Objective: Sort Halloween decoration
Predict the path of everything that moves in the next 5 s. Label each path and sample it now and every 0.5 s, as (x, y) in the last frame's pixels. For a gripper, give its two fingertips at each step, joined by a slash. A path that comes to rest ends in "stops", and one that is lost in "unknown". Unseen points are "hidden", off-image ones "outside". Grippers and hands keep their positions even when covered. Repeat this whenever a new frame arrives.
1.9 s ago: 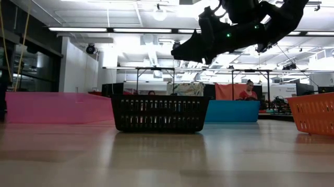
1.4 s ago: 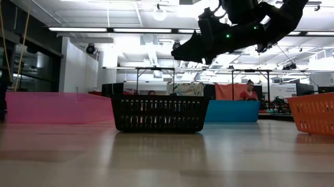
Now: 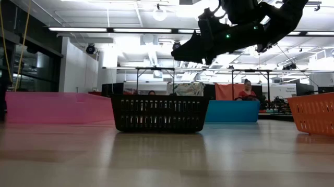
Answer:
small dark decoration: hidden hidden hidden hidden hidden hidden (105, 35) (137, 48) (149, 39) (150, 21) (147, 48)
robot's left gripper: outside outside outside outside outside outside (78, 27)/(79, 25) (140, 53)/(141, 52) (154, 31)/(154, 28) (151, 23)/(149, 19) (148, 51)/(146, 49)
robot's right gripper: (171, 54)/(174, 58) (171, 55)/(174, 58) (171, 55)/(174, 59) (171, 55)/(174, 59) (171, 55)/(174, 59) (171, 56)/(174, 59) (172, 58)/(175, 62) (172, 58)/(174, 63) (171, 35)/(170, 43) (171, 2)/(171, 12) (171, 6)/(171, 16)

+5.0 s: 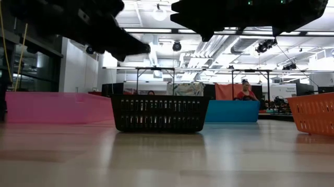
small dark decoration: (147, 48) (157, 88) hidden hidden hidden hidden hidden hidden hidden hidden hidden
robot's left gripper: (148, 51)/(146, 49) (159, 89)/(156, 89) (147, 72)/(140, 69) (128, 21)/(119, 11) (133, 13)/(126, 5) (137, 3)/(133, 0) (139, 2)/outside (139, 5)/(136, 1) (138, 6)/(135, 3) (138, 9)/(135, 5) (138, 9)/(134, 6)
robot's right gripper: (171, 6)/(171, 16) (171, 8)/(171, 17) outside/(177, 3) outside outside outside outside outside outside outside outside

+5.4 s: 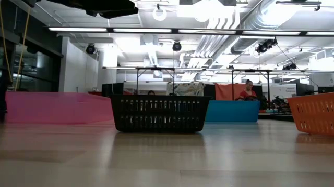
robot's left gripper: (138, 9)/(135, 5) (138, 10)/(134, 6) (138, 9)/(135, 6) (138, 9)/(135, 5) (138, 9)/(135, 5) (138, 9)/(135, 4) (135, 5)/outside outside outside (117, 10)/outside (120, 15)/(113, 3)
robot's right gripper: outside outside outside outside outside outside (175, 35)/(176, 38) (180, 29)/(180, 32) (164, 6)/(163, 10) (162, 7)/(161, 11) (166, 46)/(165, 50)

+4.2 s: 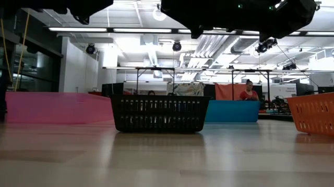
robot's left gripper: outside (119, 14)/(111, 1) (120, 15)/(114, 5) (120, 17)/(114, 6) (120, 19)/(113, 9) (120, 22)/(113, 12) (117, 21)/(108, 8) (118, 22)/(111, 11) (128, 45)/(130, 40) (138, 92)/(141, 92) (135, 108)/(136, 107)
robot's right gripper: (162, 2)/(161, 7) (162, 11)/(161, 15) (168, 54)/(167, 58) (150, 98)/(151, 99) (141, 95)/(144, 98) (144, 45)/(146, 49) (171, 58)/(174, 57) (199, 21)/(199, 29) (197, 19)/(198, 27) (198, 31)/(199, 39) (199, 40)/(201, 46)

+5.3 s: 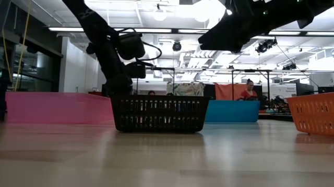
robot's left gripper: (132, 114)/(132, 114) (135, 115)/(134, 117) (137, 125)/(136, 126) (129, 124)/(128, 125) (131, 121)/(130, 122) (131, 121)/(131, 122) (130, 125)/(130, 125) (128, 126)/(128, 126) (129, 119)/(129, 119) (165, 77)/(165, 77) (193, 76)/(193, 76)
robot's right gripper: (198, 41)/(200, 47) (199, 43)/(201, 49) (199, 43)/(201, 49) (201, 48)/(203, 54) (201, 48)/(203, 54) (201, 48)/(203, 54) (201, 48)/(203, 54) (201, 48)/(203, 54) (201, 49)/(203, 55) (200, 46)/(202, 53) (197, 37)/(199, 43)

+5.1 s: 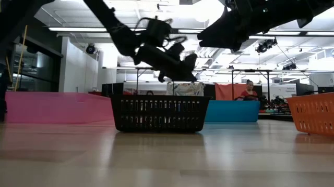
robot's left gripper: (195, 80)/(195, 80) (194, 88)/(194, 88) (192, 88)/(197, 88) (167, 75)/(173, 74) (133, 48)/(131, 41) (125, 30)/(121, 23) (126, 30)/(122, 23) (126, 31)/(123, 25) (126, 29)/(124, 24) (129, 18)/(127, 13) (131, 25)/(130, 20)
robot's right gripper: (197, 37)/(199, 43) (198, 39)/(200, 45) (198, 39)/(200, 45) (198, 39)/(200, 45) (198, 40)/(200, 47) (198, 40)/(200, 47) (204, 23)/(201, 39) outside outside stops

